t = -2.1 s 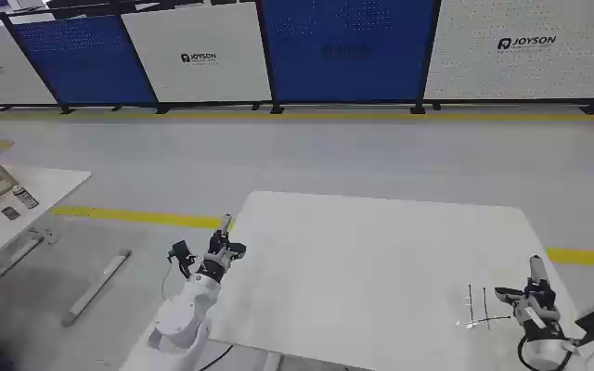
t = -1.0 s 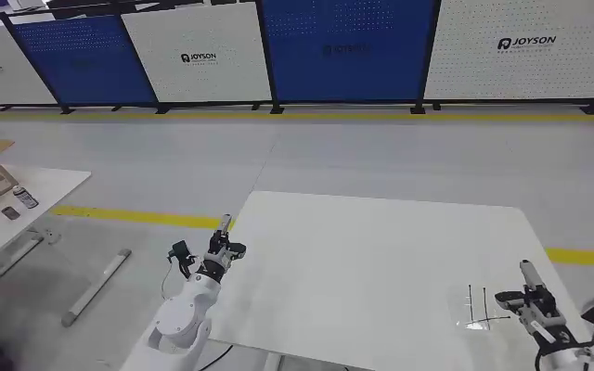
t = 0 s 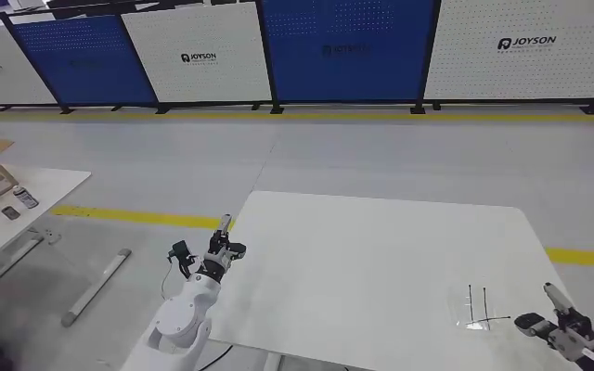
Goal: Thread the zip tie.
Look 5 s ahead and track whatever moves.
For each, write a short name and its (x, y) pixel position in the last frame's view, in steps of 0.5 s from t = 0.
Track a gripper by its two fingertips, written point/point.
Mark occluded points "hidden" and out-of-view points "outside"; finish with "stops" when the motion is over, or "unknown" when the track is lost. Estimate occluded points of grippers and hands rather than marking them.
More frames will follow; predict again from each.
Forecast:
black zip tie: (488, 319) (488, 319) (488, 319) (488, 319) (488, 319) (488, 319) (488, 319) (488, 319) (491, 318) (499, 315) (491, 301)
robot's right gripper: (549, 284)/(519, 317) (562, 289)/(534, 321) (541, 288)/(522, 323) (527, 293)/(514, 327) (525, 292)/(515, 326) (514, 303)/(511, 323) (507, 306)/(506, 319) (503, 308)/(503, 314) (506, 309)/(506, 309) (518, 308)/(517, 308) (511, 296)/(511, 296)

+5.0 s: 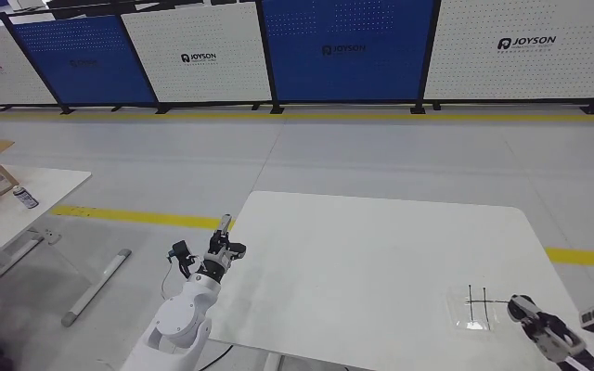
black zip tie: (491, 301) (473, 298) (460, 282) (457, 281) (449, 283) (449, 283) (449, 283) (435, 284) (421, 287) (421, 284) (417, 284)
robot's left gripper: (238, 244)/(227, 213) (238, 244)/(227, 213) (238, 244)/(227, 213) (238, 244)/(227, 213) (238, 244)/(227, 213) (238, 244)/(227, 213) (267, 259)/(265, 229) (271, 261)/(268, 230) (289, 273)/(285, 241) (311, 288)/(308, 256) (334, 303)/(337, 271)
robot's right gripper: (511, 296)/(511, 296) (489, 294)/(489, 294) (480, 282)/(480, 282) (476, 281)/(476, 282) (468, 280)/(467, 281) (468, 280)/(467, 281) (468, 280)/(467, 281) (448, 281)/(447, 281) (437, 282)/(437, 283) (436, 279)/(436, 279) (425, 280)/(424, 280)

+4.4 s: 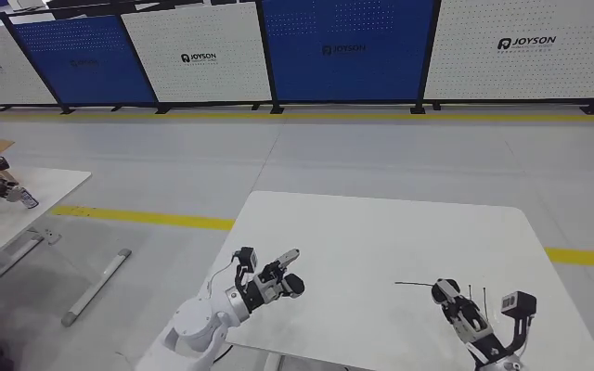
black zip tie: (421, 284) (417, 284) (413, 284) (409, 285) (395, 291) (390, 293) (386, 290) (384, 288) (384, 288) stops
robot's left gripper: (301, 280)/(296, 247) (334, 303)/(337, 271) (334, 303)/(337, 271) (357, 311)/(363, 276) (357, 310)/(363, 276) (376, 311)/(384, 276) (377, 301)/(384, 269) (377, 304)/(386, 274) (380, 307)/(390, 278) (386, 299)/(389, 274) (384, 289)/(388, 277)
robot's right gripper: (437, 279)/(437, 279) (425, 280)/(424, 280) (425, 280)/(424, 280) (425, 280)/(424, 280) (404, 286)/(404, 286) (404, 286)/(404, 286) (402, 284)/(402, 284) (400, 283)/(400, 283) stops

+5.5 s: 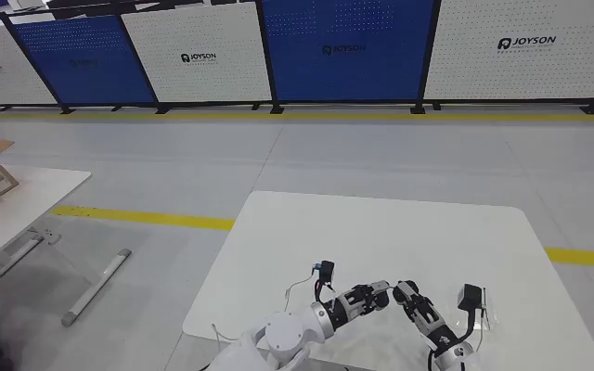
black zip tie: (382, 287) (382, 286) (381, 285) (382, 285) (372, 290) (374, 284) (377, 273) (376, 269) (376, 268) (377, 274) (376, 281)
robot's left gripper: (386, 289)/(389, 280) (387, 285)/(389, 280) (388, 282)/(388, 282) (388, 282)/(388, 282) (379, 288)/(380, 288) (378, 282)/(378, 282) (386, 268)/(386, 267) (385, 268)/(384, 267) (373, 253)/(373, 253) (391, 274)/(391, 274) (387, 280)/(387, 280)
robot's right gripper: (398, 281)/(398, 282) (398, 281)/(398, 282) (398, 281)/(398, 282) (404, 275)/(401, 286) (425, 274)/(412, 295) stops

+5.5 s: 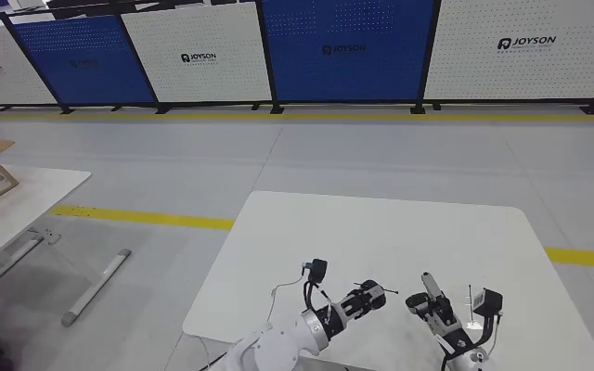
black zip tie: (376, 288) (382, 281) (386, 284) (386, 294) stops
robot's left gripper: (384, 285)/(384, 285) (386, 284)/(386, 283) (398, 275)/(398, 275) (398, 295)/(398, 295) (389, 294)/(390, 294) stops
robot's right gripper: (425, 274)/(412, 295) (425, 274)/(412, 295) (425, 274)/(412, 295) (425, 274)/(412, 295) (425, 274)/(412, 295) (425, 274)/(412, 295) (425, 274)/(412, 295) (425, 274)/(412, 295) (425, 274)/(412, 295) (431, 271)/(417, 293) (454, 269)/(437, 292)

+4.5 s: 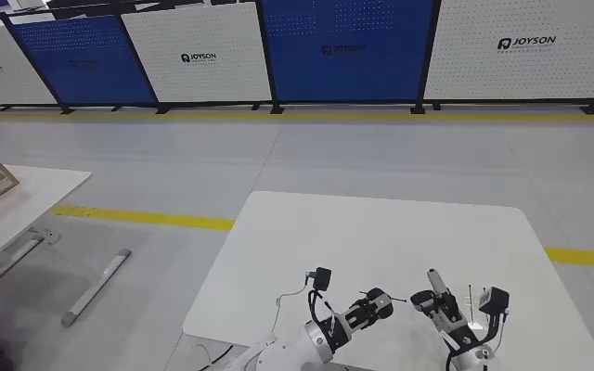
black zip tie: (383, 296) (383, 296) (390, 304) stops
robot's left gripper: (391, 294)/(391, 293) (391, 294)/(391, 293) (399, 303)/(399, 303) stops
robot's right gripper: (431, 271)/(417, 293) (454, 269)/(437, 292) (454, 269)/(437, 292) (448, 268)/(439, 291) (456, 260)/(463, 286) (455, 261)/(471, 283) (450, 269)/(487, 287) (462, 270)/(513, 291) (471, 274)/(533, 295) (463, 282)/(526, 295) (464, 282)/(527, 295)

